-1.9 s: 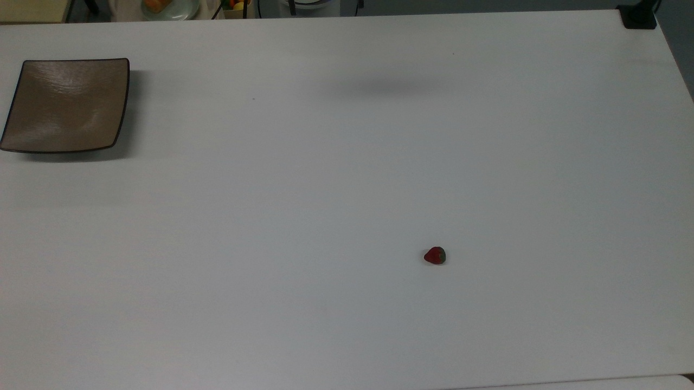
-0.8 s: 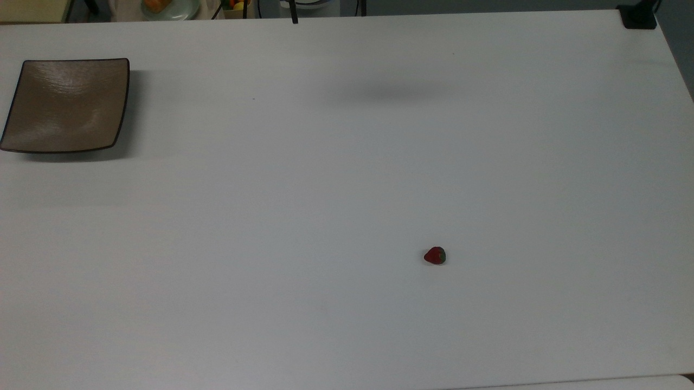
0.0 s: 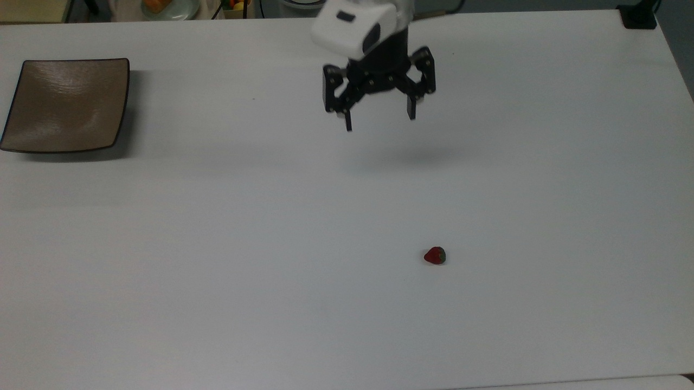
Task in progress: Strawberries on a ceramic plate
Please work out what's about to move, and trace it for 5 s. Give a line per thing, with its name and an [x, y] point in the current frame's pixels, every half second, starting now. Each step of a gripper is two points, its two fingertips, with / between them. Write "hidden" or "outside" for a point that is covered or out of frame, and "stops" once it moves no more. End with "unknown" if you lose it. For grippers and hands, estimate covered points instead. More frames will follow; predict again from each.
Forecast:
red strawberry: [435, 256] [435, 256] [435, 256] [435, 256] [435, 256] [435, 256] [435, 256] [436, 256] [437, 256] [438, 226] [392, 148]
gripper: [351, 126]/[408, 115] [375, 182]/[431, 170] [400, 216]/[452, 205] [404, 236]/[453, 225] [409, 251]/[458, 240] [410, 260]/[456, 249] [420, 260]/[452, 251] [425, 259]/[447, 253] [427, 259]/[445, 254] [429, 242]/[448, 237] [384, 153]/[407, 150]

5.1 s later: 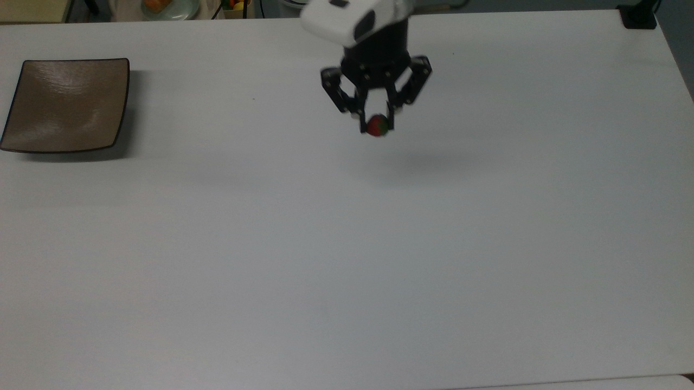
red strawberry: [377, 126] [316, 69] [235, 38] [155, 43] [93, 69] [70, 94] [73, 111] stops
gripper: [366, 130]/[389, 127] [301, 70]/[325, 67] [218, 44]/[241, 38] [148, 43]/[170, 36] [75, 79]/[96, 75] [56, 97]/[76, 93] [63, 114]/[82, 110] [47, 115]/[92, 105] [40, 75]/[99, 69] [108, 36]/[170, 34] [199, 24]/[260, 22]

